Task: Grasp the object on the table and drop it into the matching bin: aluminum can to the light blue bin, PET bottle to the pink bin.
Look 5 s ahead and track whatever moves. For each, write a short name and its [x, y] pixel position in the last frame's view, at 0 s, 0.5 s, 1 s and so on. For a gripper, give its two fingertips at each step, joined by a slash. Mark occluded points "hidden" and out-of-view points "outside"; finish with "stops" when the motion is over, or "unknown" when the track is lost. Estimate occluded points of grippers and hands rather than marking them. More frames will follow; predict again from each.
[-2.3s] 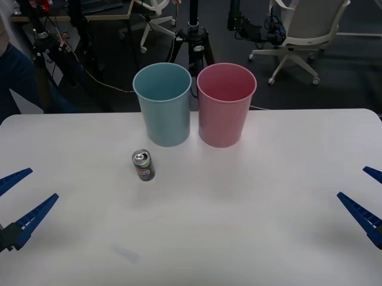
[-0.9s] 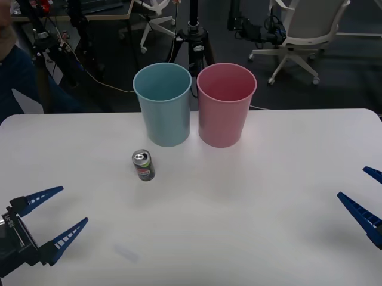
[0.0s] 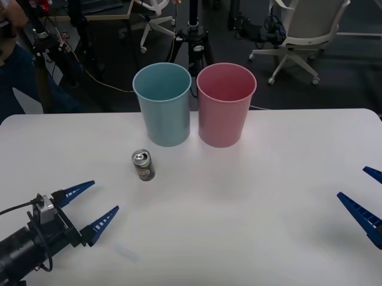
aluminum can: [143, 165] [143, 165] [143, 165] [143, 165] [143, 165] [143, 165] [143, 164] [138, 164] [126, 161] [112, 146] [94, 116]
left gripper: [94, 182]/[118, 207] [109, 175]/[135, 197] [120, 167]/[147, 186] [125, 160]/[153, 176] [130, 152]/[159, 166] [135, 150]/[160, 159] [139, 151]/[155, 156] [135, 151]/[148, 157] [121, 148]/[136, 153] [106, 132]/[124, 137] [87, 104]/[108, 109]

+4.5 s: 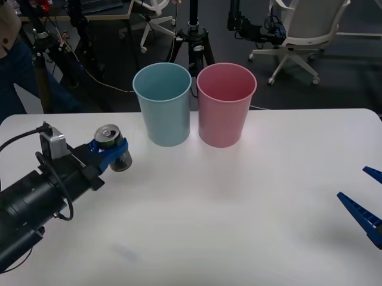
aluminum can: [113, 148] [95, 118] [115, 85] [138, 56] [154, 50] [163, 49] hidden hidden hidden hidden hidden
left gripper: [107, 133]/[125, 139] [88, 106]/[109, 111] [109, 72]/[128, 77] [132, 42]/[151, 48] [151, 36]/[167, 43] [160, 36]/[176, 42] [161, 32]/[185, 45] [161, 29]/[194, 47] [146, 37]/[177, 55] [115, 54]/[144, 74] [78, 97]/[107, 115]

